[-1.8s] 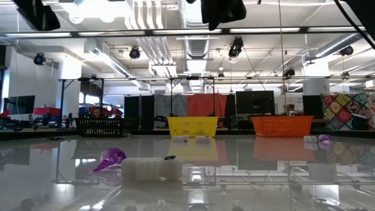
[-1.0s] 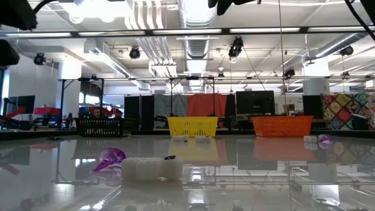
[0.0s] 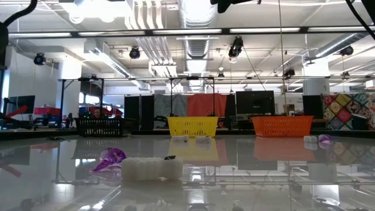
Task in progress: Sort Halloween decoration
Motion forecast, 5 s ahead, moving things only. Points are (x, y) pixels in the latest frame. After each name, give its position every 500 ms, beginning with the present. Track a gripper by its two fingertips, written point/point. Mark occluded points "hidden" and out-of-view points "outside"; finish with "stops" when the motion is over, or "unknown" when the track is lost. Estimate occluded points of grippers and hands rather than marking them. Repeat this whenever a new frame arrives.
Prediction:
robot's left gripper: outside outside outside outside outside outside outside (38, 55)/(38, 55) (80, 54)/(80, 54) (107, 66)/(107, 66) (129, 71)/(129, 71)
robot's right gripper: (216, 4)/(221, 11) outside/(226, 3) outside/(227, 0) outside/(223, 4) outside/(222, 6) outside/(222, 6) outside/(222, 6) outside/(222, 6) outside/(222, 5) (214, 2)/(220, 8) (209, 9)/(215, 14)

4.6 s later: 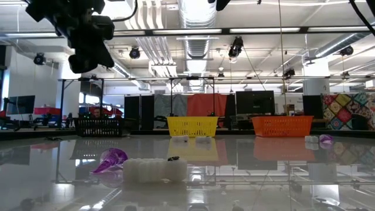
robot's left gripper: (112, 66)/(112, 66) (135, 72)/(135, 72) (153, 80)/(153, 80) (171, 86)/(171, 86) (182, 97)/(182, 97) (181, 101)/(182, 100) (167, 93)/(168, 90) (147, 57)/(147, 53) (115, 26)/(114, 21) (96, 13)/(93, 7) (95, 12)/(92, 6)
robot's right gripper: (213, 3)/(219, 9) (208, 10)/(215, 15) (206, 20)/(212, 24) (204, 31)/(209, 34) (205, 28)/(211, 30) (205, 28)/(211, 31) (206, 24)/(211, 27) (220, 30)/(226, 32) (241, 56)/(246, 57) (205, 71)/(211, 73) (200, 100)/(206, 101)

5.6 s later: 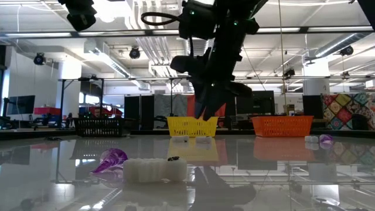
white vampire teeth: (203, 140) (203, 140) (203, 140) (203, 140) (188, 122) (158, 81) (143, 60) (138, 56) (132, 55) (126, 60) (122, 68)
robot's left gripper: (95, 13)/(93, 6) (97, 15)/(95, 9) (98, 16)/(95, 9) (98, 16)/(96, 9) (100, 29)/(99, 24) (96, 37)/(95, 33) (114, 52)/(113, 48) (121, 58)/(121, 54) (126, 60)/(126, 56) (128, 61)/(127, 56) (127, 67)/(127, 63)
robot's right gripper: (197, 118)/(204, 120) (200, 131)/(206, 133) (204, 140)/(210, 142) (210, 158)/(213, 158) (194, 133)/(194, 133) (155, 80)/(155, 80) (145, 59)/(146, 60) (139, 47)/(140, 47) (139, 56)/(140, 57) (129, 62)/(129, 62) (124, 67)/(124, 67)

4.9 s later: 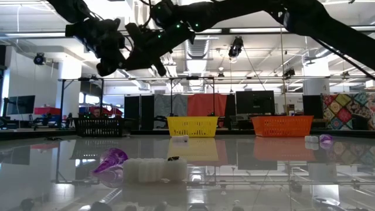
white vampire teeth: (121, 68) (122, 70) (125, 71) (127, 72) (127, 73) (127, 73) (127, 73) (126, 73) (124, 76) (117, 87) (104, 97)
robot's left gripper: (126, 68)/(126, 64) (126, 70)/(126, 66) (124, 67)/(124, 63) (124, 72)/(124, 68) (126, 69)/(126, 65) (128, 71)/(129, 67) (130, 70)/(130, 66) (127, 69)/(127, 68) (125, 74)/(125, 74) (118, 86)/(118, 85) (102, 97)/(102, 96)
robot's right gripper: (124, 68)/(124, 68) (127, 69)/(127, 69) (129, 69)/(129, 69) (129, 70)/(130, 70) (129, 69)/(129, 70) (129, 70)/(129, 70) (128, 70)/(129, 70) (128, 70)/(128, 70) (130, 71)/(130, 71) (129, 67)/(133, 71) (169, 77)/(174, 81)

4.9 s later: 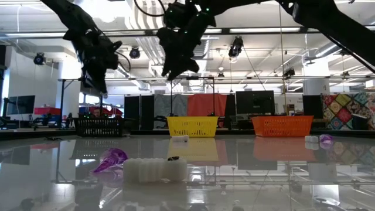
white vampire teeth: (105, 95) (103, 104) (101, 108) hidden hidden hidden hidden hidden hidden hidden hidden
robot's left gripper: (105, 92)/(105, 92) (102, 105)/(102, 105) (102, 109)/(104, 106) (102, 99)/(104, 95) (101, 71)/(102, 65) (88, 55)/(87, 47) (82, 43)/(79, 34) (78, 42)/(73, 33) (71, 38)/(66, 30) (68, 45)/(63, 37) (67, 45)/(63, 37)
robot's right gripper: (161, 75)/(165, 79) (178, 81)/(182, 84) (178, 81)/(183, 85) (186, 83)/(190, 86) (199, 81)/(202, 85) (193, 69)/(200, 74) (197, 47)/(207, 53) (209, 32)/(224, 37) (218, 53)/(232, 55) (252, 50)/(267, 52) outside

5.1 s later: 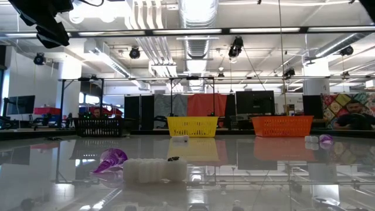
purple plastic witch finger: hidden hidden hidden hidden hidden hidden hidden hidden (307, 81) (294, 88) (289, 100)
robot's left gripper: (66, 45)/(62, 37) (66, 45)/(62, 37) (67, 46)/(63, 38) (67, 46)/(63, 38) (67, 46)/(63, 38) (67, 46)/(63, 38) (67, 46)/(63, 38) (74, 43)/(70, 36) (79, 52)/(77, 46) (85, 53)/(84, 47) (89, 56)/(90, 50)
robot's right gripper: outside outside outside outside outside outside outside outside (310, 81)/(311, 81) (291, 88)/(291, 88) (286, 100)/(286, 100)

